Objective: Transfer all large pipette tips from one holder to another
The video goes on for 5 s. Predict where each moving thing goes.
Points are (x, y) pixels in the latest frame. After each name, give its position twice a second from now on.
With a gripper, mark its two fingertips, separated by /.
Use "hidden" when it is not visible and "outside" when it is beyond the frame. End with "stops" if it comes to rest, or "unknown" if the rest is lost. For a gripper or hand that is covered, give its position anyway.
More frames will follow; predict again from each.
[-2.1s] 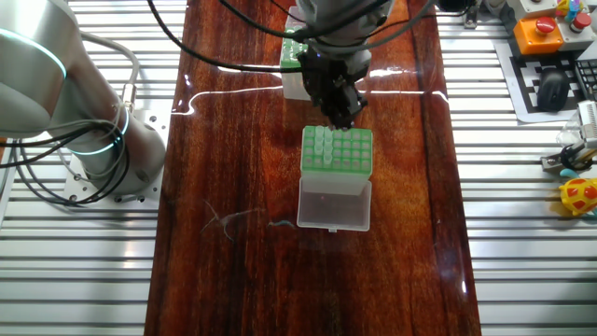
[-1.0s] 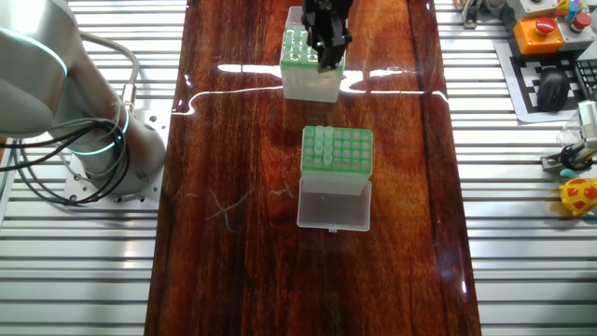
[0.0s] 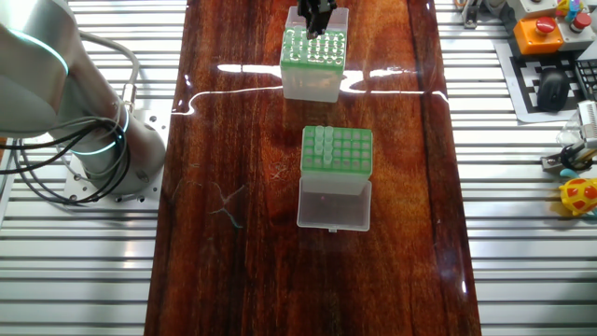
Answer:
large clear pipette tip: (306, 52) (306, 52) (306, 52) (306, 52) (306, 52) (306, 52) (306, 44) (306, 31) (298, 12) (301, 11) (311, 16)
gripper: (303, 17)/(310, 37) (305, 16)/(309, 33) (306, 26)/(310, 43) (306, 28)/(309, 44) (306, 35)/(308, 43) (306, 37)/(308, 44) (308, 31)/(309, 35) (304, 6)/(306, 10) outside outside outside

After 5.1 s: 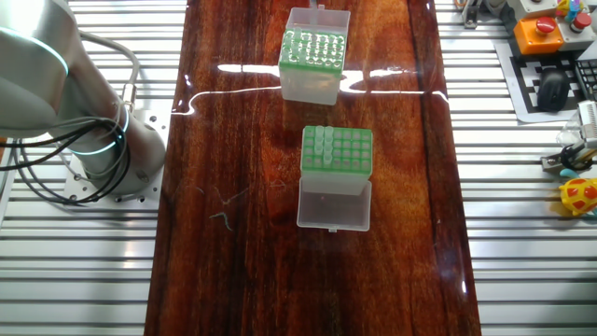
large clear pipette tip: (313, 18) (320, 40) (328, 57) (337, 74) (345, 93) (348, 110) (344, 119) (345, 127) (343, 138) (339, 142) (336, 144)
gripper: (316, 1)/(318, 5) (321, 17)/(324, 21) (334, 40)/(337, 44) (338, 49)/(342, 53) (353, 67)/(356, 72) (350, 87)/(354, 91) (346, 93)/(349, 98) (348, 106)/(351, 111) (345, 115)/(348, 119) (337, 120)/(341, 125) (336, 121)/(339, 125)

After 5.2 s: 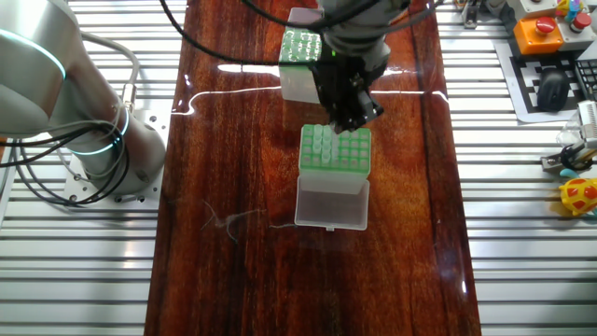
large clear pipette tip: (335, 146) (334, 159) (334, 168) stops
gripper: (335, 126)/(338, 130) (329, 123)/(341, 136) (326, 100)/(347, 126) (313, 54)/(330, 81) (317, 54)/(328, 73) (316, 40)/(322, 60) (313, 33)/(316, 52) (314, 34)/(320, 60) (313, 38)/(318, 60) (308, 45)/(311, 64) (305, 46)/(307, 64)

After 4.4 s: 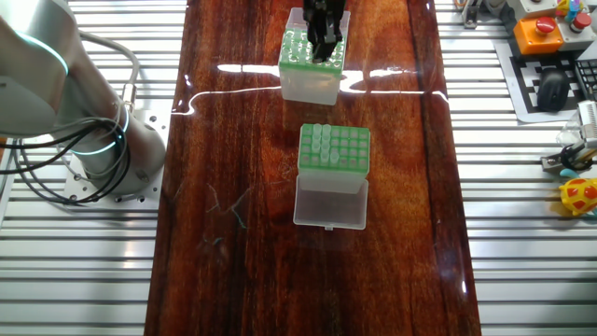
gripper: (313, 42)/(316, 59) (304, 46)/(306, 63) (304, 49)/(305, 66) (298, 52)/(299, 69) (303, 49)/(304, 66) (301, 51)/(302, 68) (298, 57)/(298, 66) (295, 51)/(297, 68) (290, 53)/(293, 70) (293, 54)/(294, 68) (294, 56)/(295, 65)

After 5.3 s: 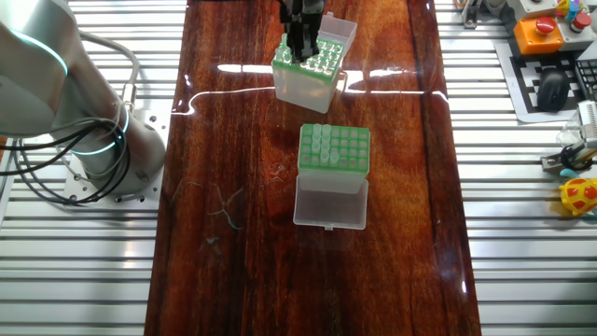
green tip holder with clear lid: (312, 62) (311, 63) (311, 64) (311, 65) (310, 66) (309, 67) (308, 68) (307, 68) (306, 70) (303, 79) (301, 82)
large clear pipette tip: (294, 74) (293, 64) (293, 54) (291, 47) (288, 39) (285, 34) (285, 32) (284, 31) (293, 39) (302, 61) (306, 70)
gripper: (296, 54)/(297, 58) (299, 34)/(300, 39) (294, 28)/(295, 33) (290, 18)/(291, 23) (285, 10)/(287, 14) (281, 3)/(283, 7) (282, 1)/(284, 6) (282, 1)/(284, 5) (303, 38)/(305, 42) (307, 44)/(310, 49) (308, 44)/(311, 48)

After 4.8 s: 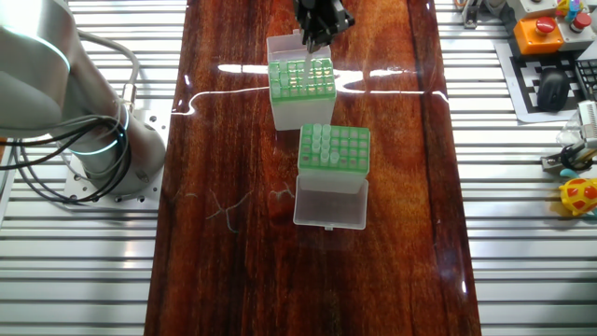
large clear pipette tip: (306, 70) (306, 70) (307, 70) (305, 70) (304, 69) (299, 65) (301, 70) (303, 75) (307, 80) (318, 84) (330, 88)
gripper: (309, 44)/(312, 48) (307, 45)/(310, 49) (307, 44)/(310, 48) (308, 44)/(311, 48) (307, 44)/(310, 48) (299, 36)/(302, 41) (299, 39)/(302, 43) (302, 39)/(305, 43) (309, 61)/(312, 65) (309, 61)/(313, 66) (323, 63)/(327, 67)

